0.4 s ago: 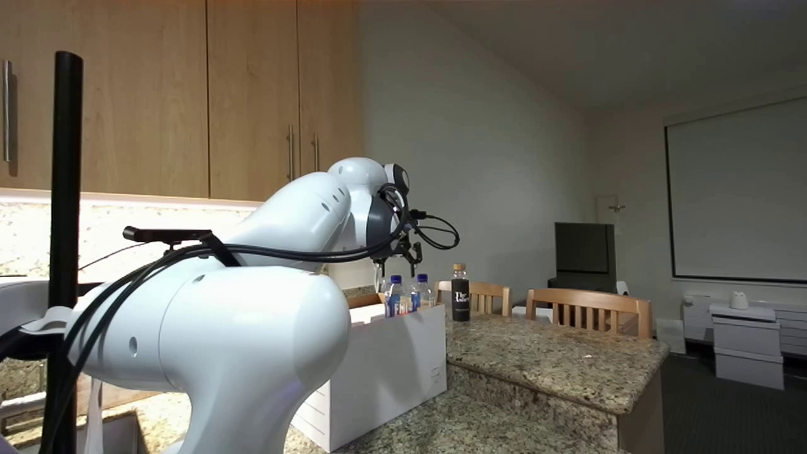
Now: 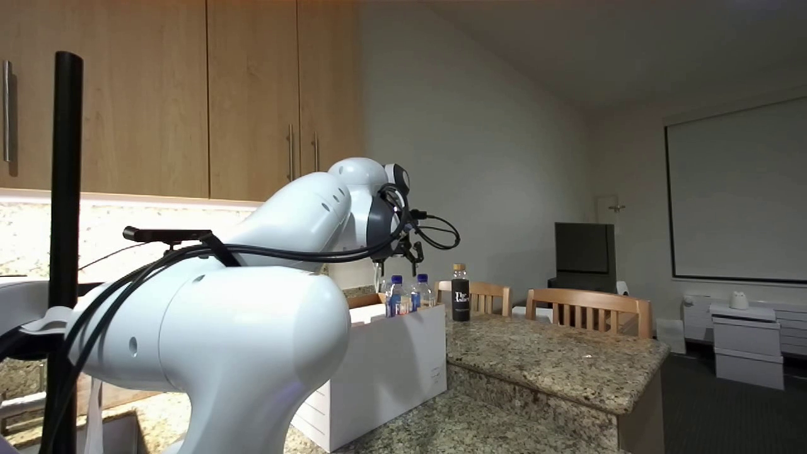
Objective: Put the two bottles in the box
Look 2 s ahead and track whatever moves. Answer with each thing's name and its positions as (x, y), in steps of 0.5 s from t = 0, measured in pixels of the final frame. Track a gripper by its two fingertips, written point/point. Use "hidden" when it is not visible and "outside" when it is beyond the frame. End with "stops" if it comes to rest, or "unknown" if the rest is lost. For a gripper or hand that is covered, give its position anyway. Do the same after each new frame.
gripper: (414, 276)/(385, 277) (427, 256)/(397, 258) (467, 224)/(436, 229) (502, 201)/(470, 208) (523, 182)/(491, 191)

